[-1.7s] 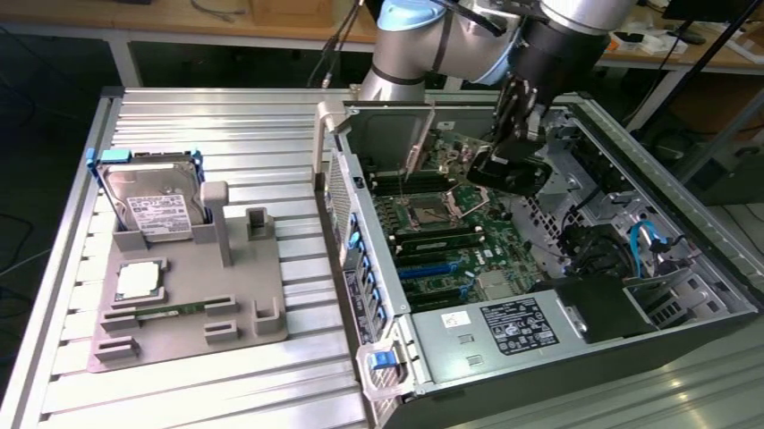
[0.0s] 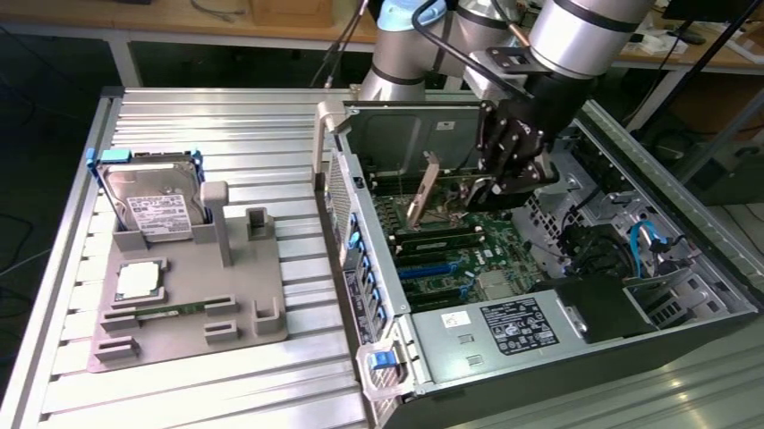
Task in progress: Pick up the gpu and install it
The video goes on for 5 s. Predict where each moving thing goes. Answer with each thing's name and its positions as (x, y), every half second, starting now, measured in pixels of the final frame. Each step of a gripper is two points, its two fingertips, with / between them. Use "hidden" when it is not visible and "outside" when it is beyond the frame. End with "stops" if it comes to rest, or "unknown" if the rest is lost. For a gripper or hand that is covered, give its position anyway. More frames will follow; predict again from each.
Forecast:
black graphics card with metal bracket: (482, 191) (481, 193) (480, 195) (479, 197) (479, 198) (478, 198) (477, 200) (477, 202) (478, 205) (477, 208) (475, 211)
gripper: (481, 187)/(487, 198) (479, 191)/(486, 201) (478, 194)/(484, 204) (478, 194)/(484, 205) (478, 194)/(484, 205) (477, 194)/(484, 204) (477, 195)/(483, 206) (477, 197)/(483, 208) (480, 200)/(486, 211) (480, 203)/(486, 214) (475, 207)/(481, 218)

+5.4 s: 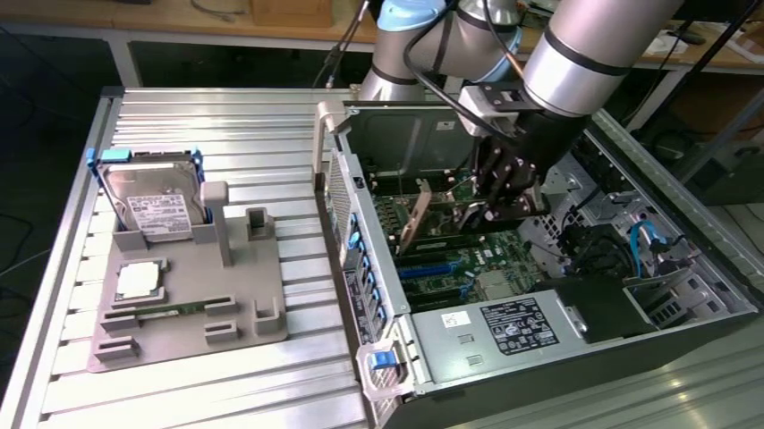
black graphics card with metal bracket: (473, 214) (471, 219) (470, 225) (466, 231) (461, 235) (454, 237) (450, 239) stops
gripper: (475, 211)/(481, 222) (474, 215)/(480, 227) (473, 222)/(479, 233) (471, 228)/(476, 239) (463, 232)/(468, 244) (455, 236)/(460, 247) stops

